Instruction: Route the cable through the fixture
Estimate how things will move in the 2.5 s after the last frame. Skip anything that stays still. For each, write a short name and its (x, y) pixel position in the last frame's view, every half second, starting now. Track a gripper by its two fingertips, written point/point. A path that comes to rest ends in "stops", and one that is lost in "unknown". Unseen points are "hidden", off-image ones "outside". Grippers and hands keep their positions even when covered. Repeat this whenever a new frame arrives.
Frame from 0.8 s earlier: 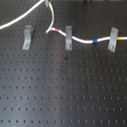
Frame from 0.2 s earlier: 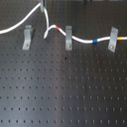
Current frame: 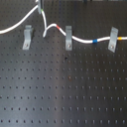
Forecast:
white cable with colored bands: (52, 25) (55, 22) (56, 21) (57, 24) (59, 27) (60, 30)
robot gripper: (40, 14)/(41, 12) (35, 16)/(36, 14) (31, 17)/(32, 14) (27, 19)/(29, 17) (24, 22)/(25, 19) (20, 24)/(22, 22)

